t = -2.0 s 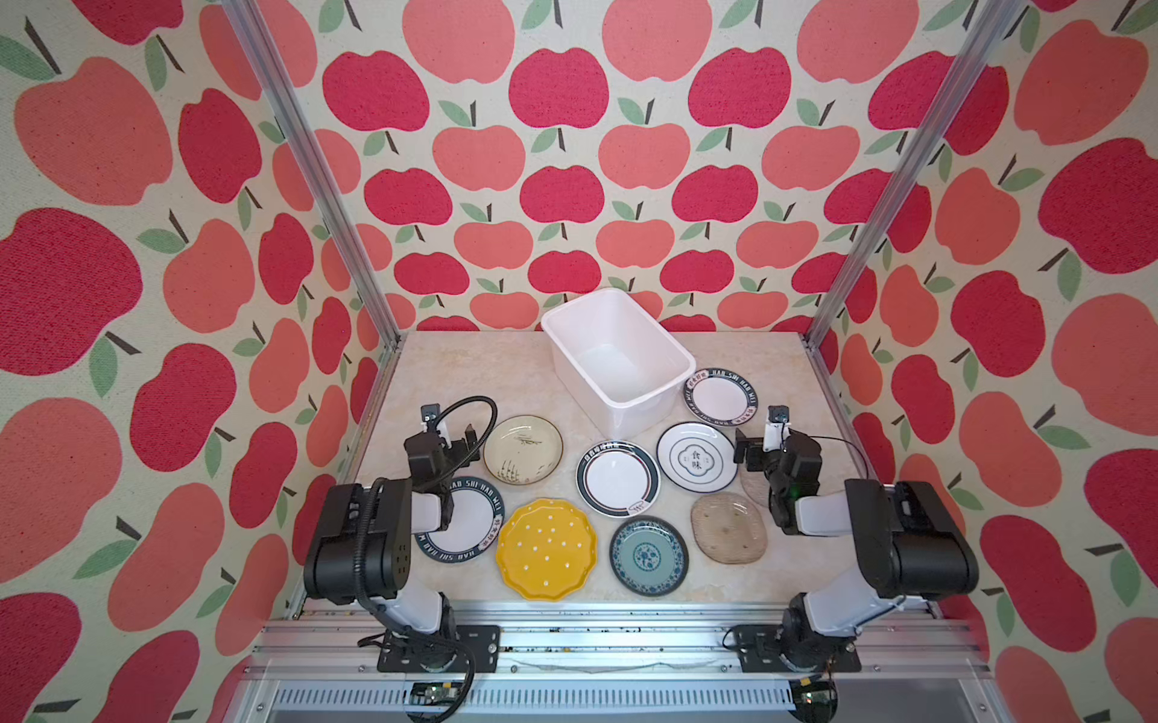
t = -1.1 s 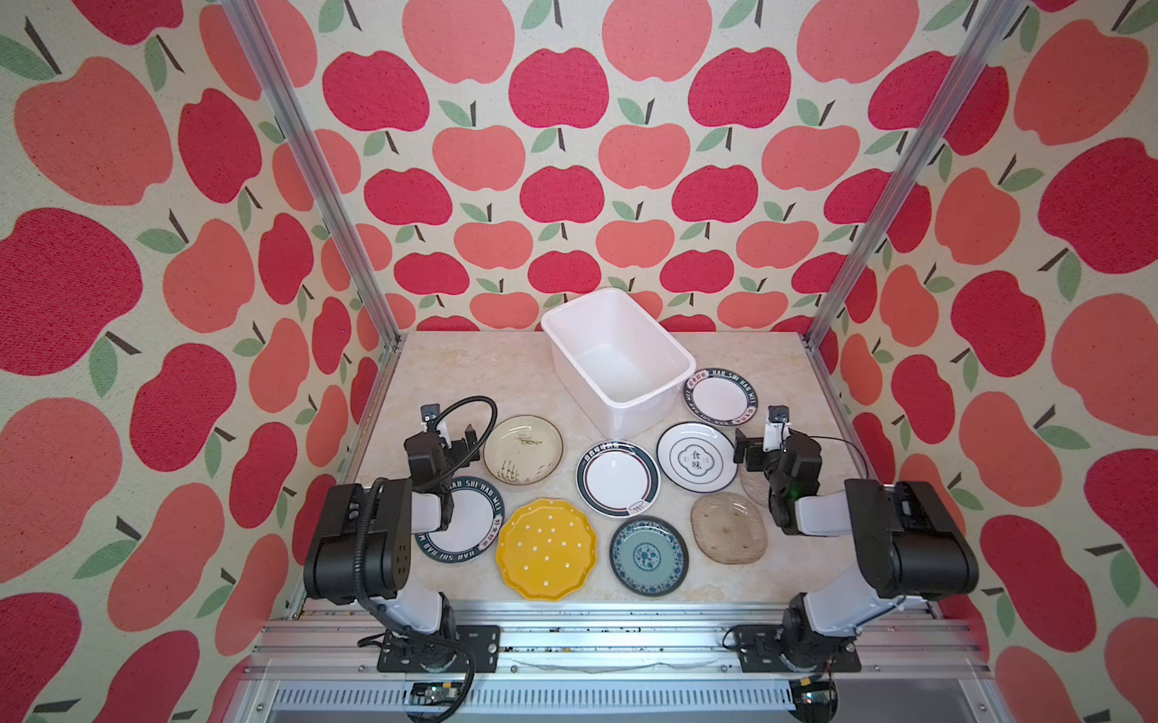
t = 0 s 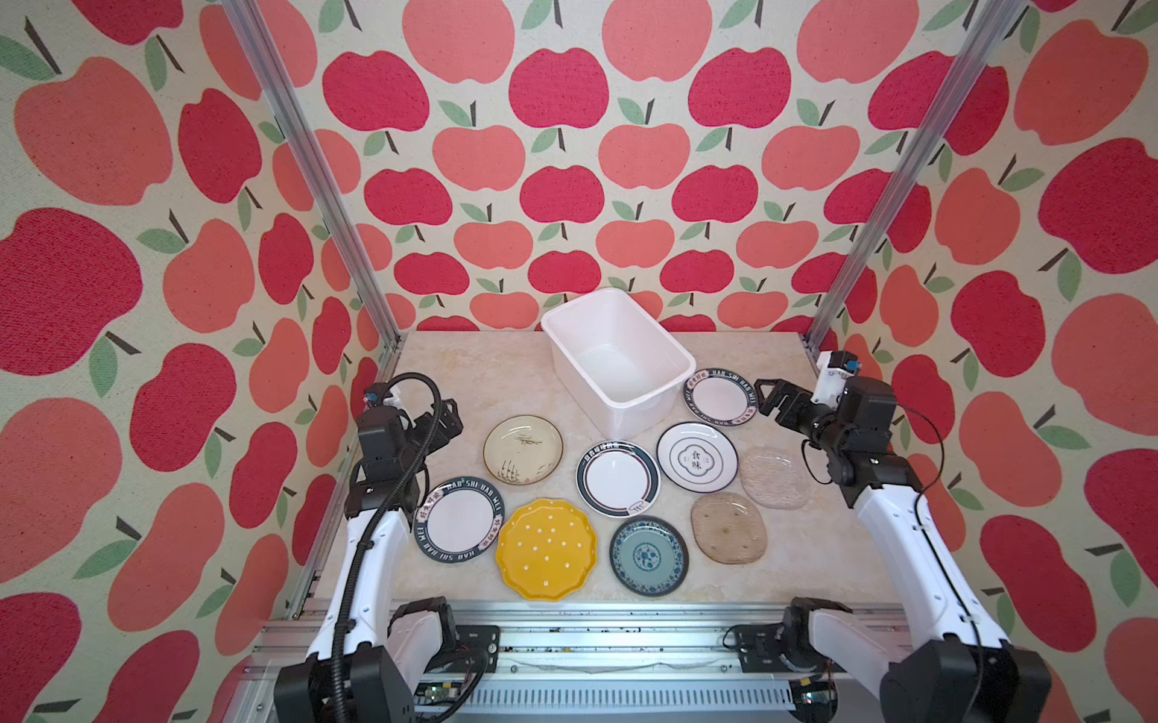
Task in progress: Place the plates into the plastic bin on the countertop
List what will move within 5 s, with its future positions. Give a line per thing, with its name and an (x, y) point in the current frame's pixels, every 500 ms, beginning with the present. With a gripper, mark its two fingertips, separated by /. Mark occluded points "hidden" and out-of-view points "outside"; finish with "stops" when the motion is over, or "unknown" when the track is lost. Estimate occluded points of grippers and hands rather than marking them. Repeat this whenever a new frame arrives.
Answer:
left gripper: (427, 403)/(454, 401) (472, 421)/(494, 439) (506, 484)/(521, 514) (518, 515)/(532, 549) (525, 512)/(538, 544) (528, 512)/(543, 542) stops
right gripper: (756, 383)/(765, 408) (685, 432)/(700, 458) (610, 480)/(612, 509) (571, 500)/(569, 534) (566, 502)/(563, 538) (565, 501)/(557, 537) (570, 497)/(561, 533) (570, 493)/(559, 528) (579, 493)/(572, 526) (574, 504)/(567, 539) (573, 507)/(565, 544)

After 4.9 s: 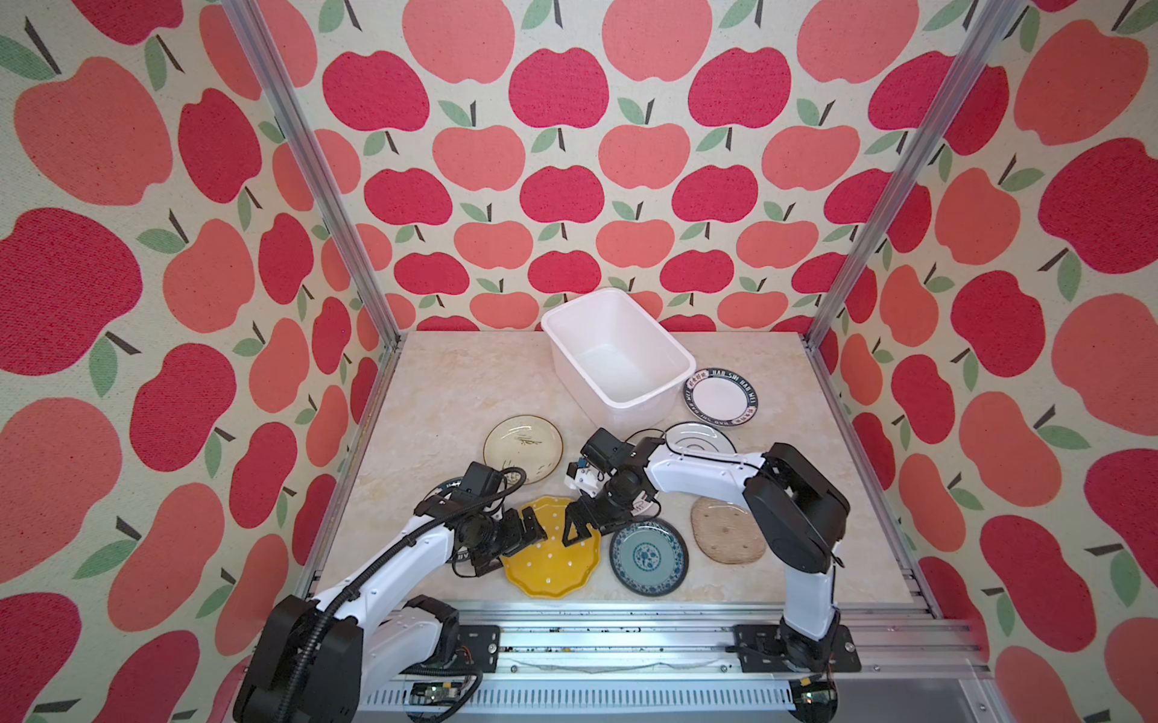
yellow dotted plate: (550, 546) (549, 542) (547, 540) (545, 540) (549, 538) (561, 532) (584, 493) (622, 374) (619, 338) (605, 316) (591, 330)
left gripper: (530, 506)/(546, 537) (530, 508)/(546, 537) (530, 508)/(546, 537) (530, 507)/(546, 537) (526, 502)/(544, 529) (520, 491)/(541, 515) (501, 443)/(530, 454) (514, 385)/(545, 396) (534, 369)/(558, 386) (543, 355)/(564, 374) (533, 356)/(557, 373)
right gripper: (572, 508)/(565, 546) (576, 502)/(567, 536) (576, 499)/(565, 529) (577, 506)/(570, 528) (580, 513)/(578, 524) (590, 509)/(588, 519) (617, 477)/(615, 486) (653, 376)/(653, 383) (640, 343)/(641, 350) (618, 322)/(620, 330) (601, 335)/(603, 342)

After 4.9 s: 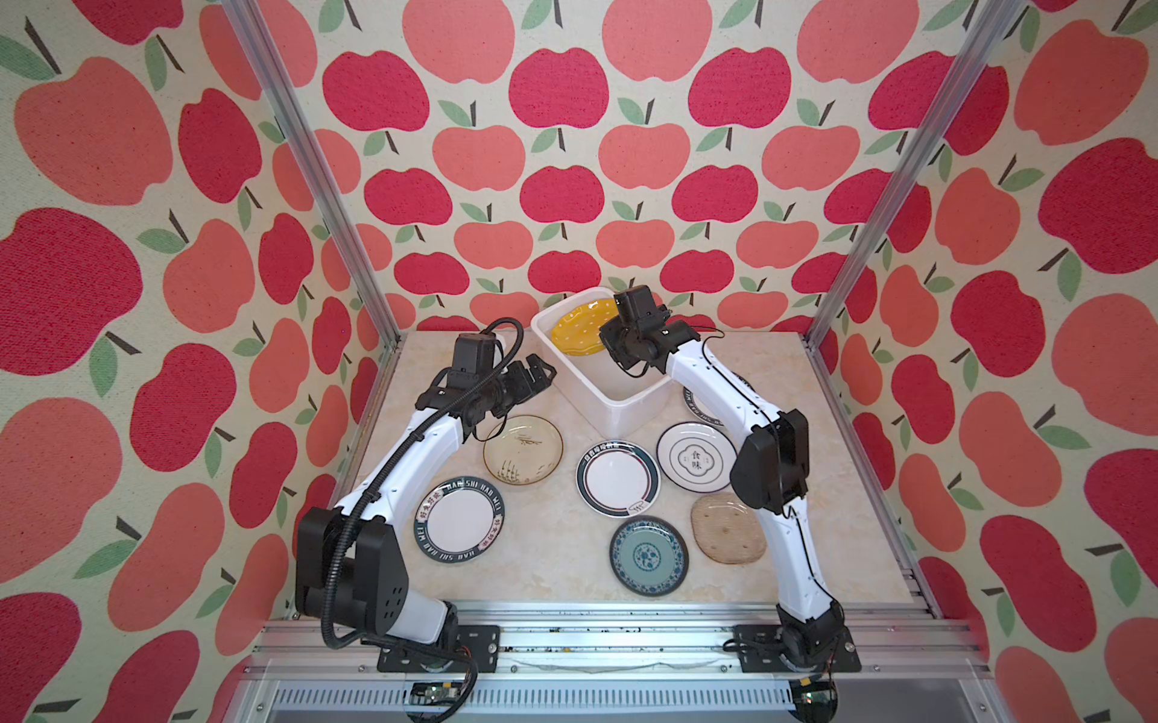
yellow dotted plate: (590, 325) (595, 351) (597, 361) (596, 365) stops
left gripper: (534, 354)/(557, 372) (528, 361)/(554, 378) (528, 365)/(552, 383) (528, 368)/(552, 384) (527, 369)/(551, 385) (524, 369)/(549, 385) (585, 382)/(604, 400) (674, 418)/(677, 438) (706, 430)/(704, 452) (706, 419)/(709, 443) (706, 409)/(713, 434)
right gripper: (601, 331)/(603, 338) (601, 351)/(603, 358) (599, 361)/(603, 369) (596, 364)/(605, 379) (596, 355)/(608, 373) (597, 336)/(609, 354) (663, 351)/(675, 369) (740, 387)/(759, 410) (756, 399)/(777, 423) (748, 397)/(766, 419) (739, 396)/(755, 416)

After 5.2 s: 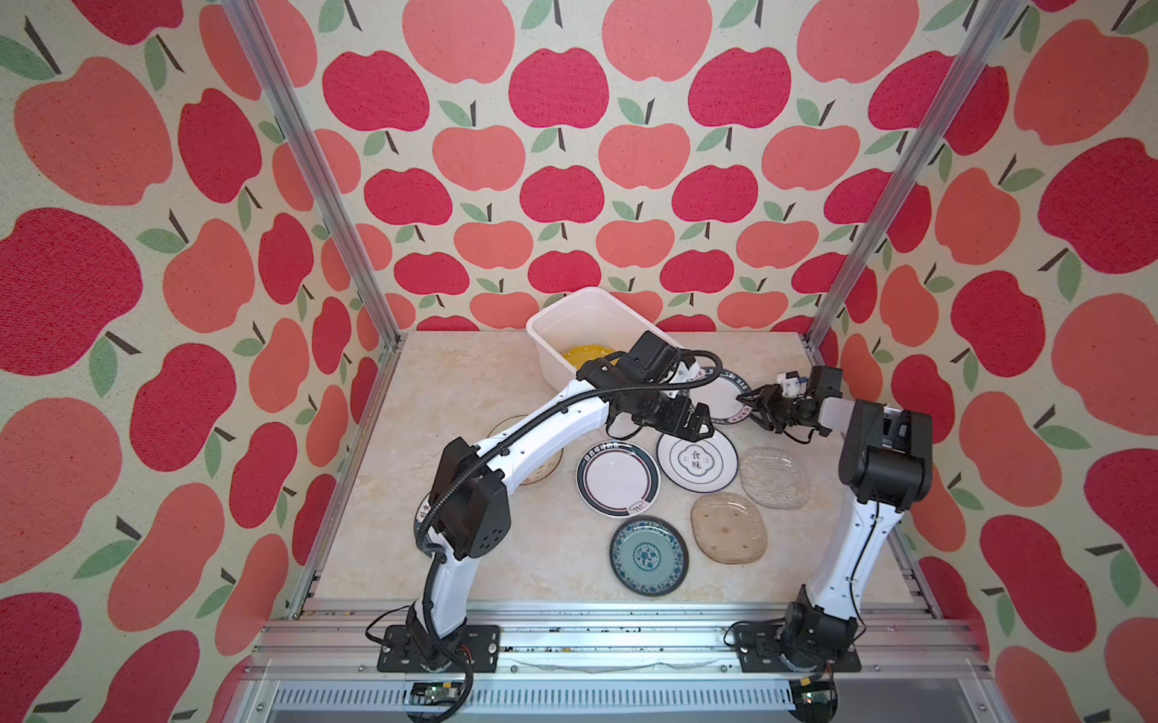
white plate with lettered green rim: (718, 396) (716, 393) (724, 389) (736, 338) (660, 324) (653, 320) (656, 324) (642, 335) (625, 346) (615, 353) (604, 360)
left gripper: (706, 407)/(713, 432) (703, 404)/(710, 431) (698, 398)/(704, 425) (586, 336)/(601, 361) (550, 327)/(563, 351) (559, 329)/(565, 349) (564, 339)/(554, 363) (571, 353)/(551, 378) (571, 350)/(557, 375) (567, 334)/(565, 359) (563, 318)/(574, 343)
right gripper: (736, 398)/(753, 416) (736, 402)/(746, 412) (746, 403)/(749, 408) (765, 356)/(769, 363) (695, 334)/(697, 342) (688, 327)/(689, 334) (689, 330)/(691, 337) (674, 337)/(676, 345) (653, 344)/(655, 351) (635, 347)/(636, 354) (617, 351)/(617, 358)

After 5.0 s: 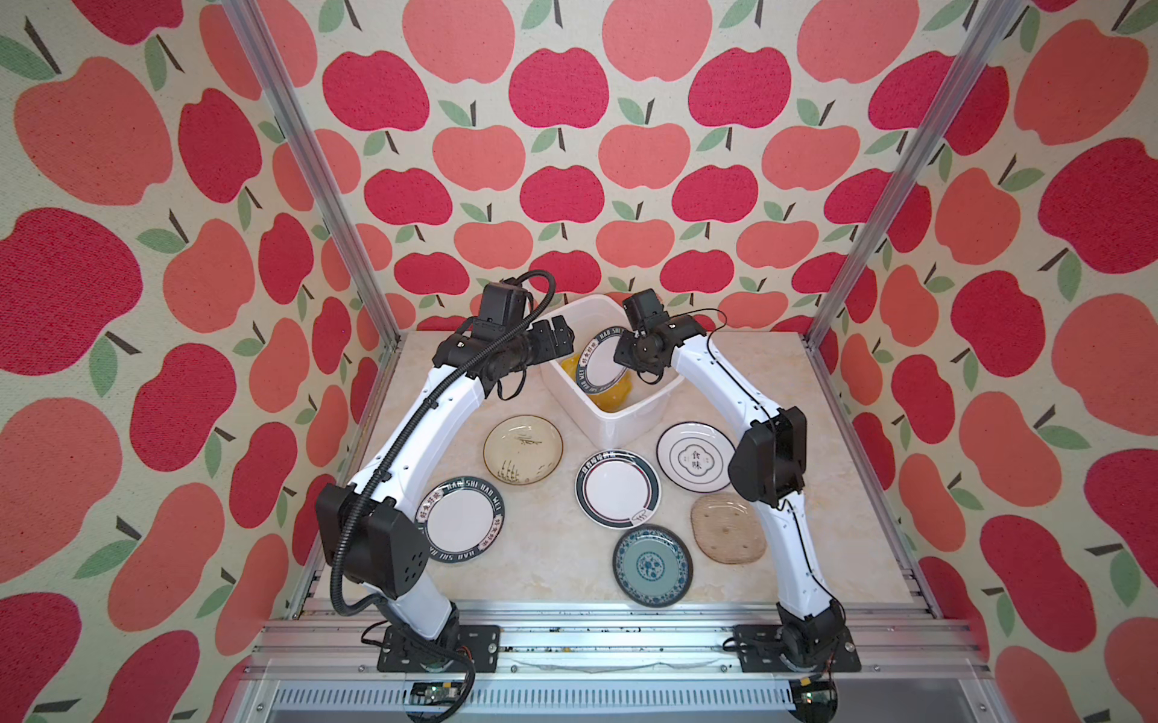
white plate with lettered green rim: (604, 360) (601, 367) (597, 374) stops
left gripper: (563, 318)/(574, 343) (559, 319)/(571, 345) (555, 321)/(568, 347) (552, 322)/(565, 349) (549, 326)/(560, 355) (550, 367)/(562, 396) (552, 416)/(567, 445) (555, 456)/(572, 485) (564, 459)/(581, 485) (572, 461)/(590, 486) (577, 463)/(599, 488)
right gripper: (617, 351)/(617, 358) (616, 352)/(619, 362) (616, 353)/(622, 366) (615, 354)/(624, 371) (614, 350)/(624, 369) (627, 386)/(634, 405) (645, 431)/(646, 451) (657, 469)/(655, 489) (651, 475)/(653, 494) (644, 481)/(652, 499) (635, 484)/(648, 502)

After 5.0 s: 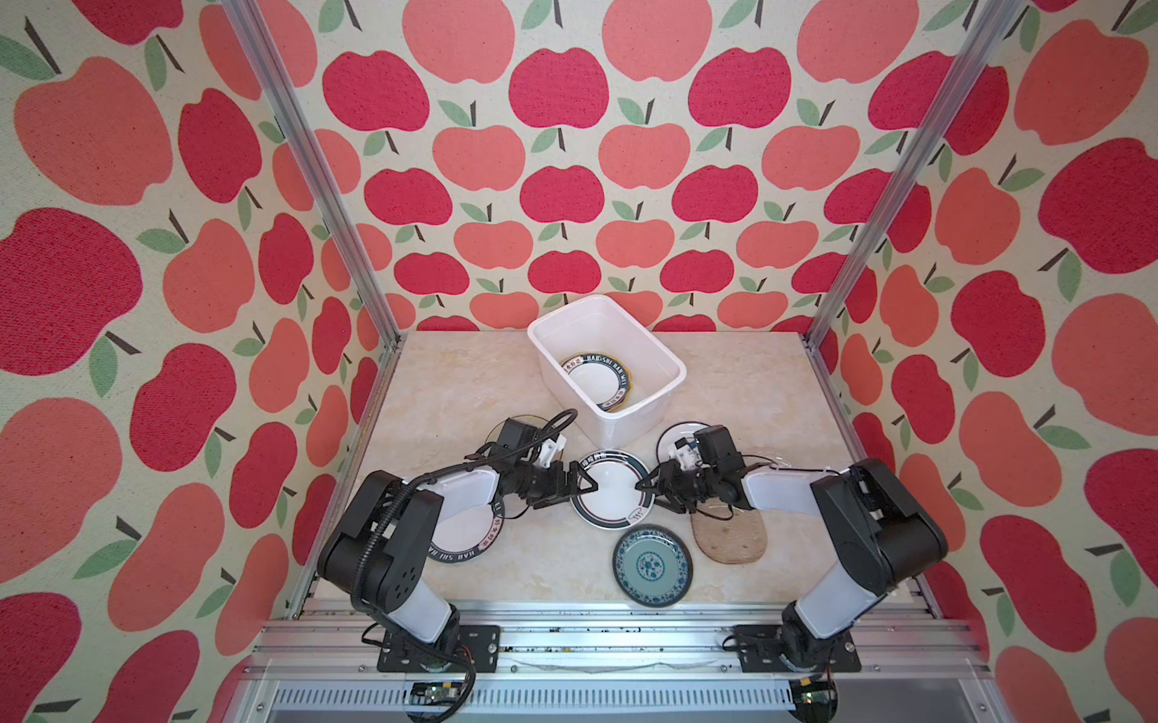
white plate with green and red rings: (612, 490) (612, 488) (613, 484) (630, 475) (662, 488) (646, 414) (606, 346) (598, 326) (604, 335) (604, 357) (599, 376)
left gripper: (577, 463)/(599, 488) (575, 465)/(597, 488) (575, 466)/(597, 490) (570, 459)/(593, 481) (534, 430)/(559, 445) (530, 390)/(557, 407) (531, 390)/(558, 407) (535, 382)/(561, 398) (542, 372)/(567, 386) stops
right gripper: (635, 484)/(648, 502) (630, 484)/(642, 499) (631, 490)/(637, 495) (651, 481)/(655, 488) (688, 492)/(689, 499) (673, 421)/(675, 428) (627, 354)/(629, 361) (613, 336)/(616, 342) (612, 341)/(615, 348) (606, 358)/(609, 365) (601, 371)/(604, 378)

